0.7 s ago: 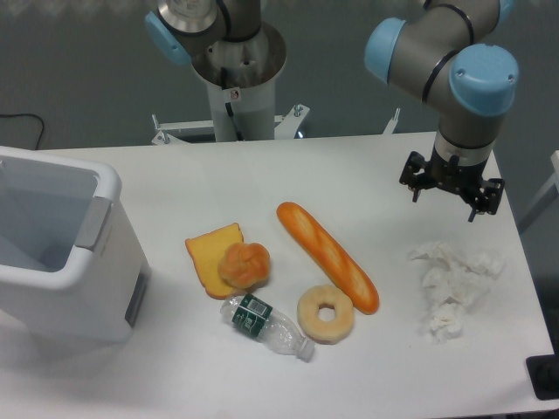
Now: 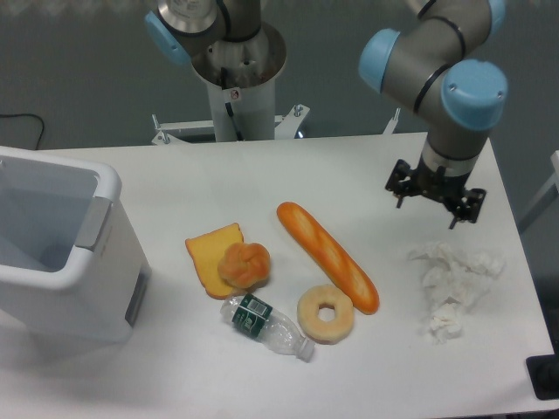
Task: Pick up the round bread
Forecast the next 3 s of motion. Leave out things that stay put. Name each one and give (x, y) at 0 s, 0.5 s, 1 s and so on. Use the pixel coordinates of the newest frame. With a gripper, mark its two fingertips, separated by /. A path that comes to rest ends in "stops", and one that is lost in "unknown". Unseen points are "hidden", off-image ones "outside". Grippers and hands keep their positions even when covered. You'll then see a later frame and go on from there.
round knotted bread roll: (245, 265) (245, 265) (245, 265) (245, 265) (246, 267) (254, 271) (260, 273)
gripper: (453, 223)/(404, 204) (398, 248)/(353, 230) (343, 266)/(299, 248) (286, 276)/(246, 256) (280, 283)/(245, 264) (266, 274)/(266, 274) (281, 269)/(281, 269)

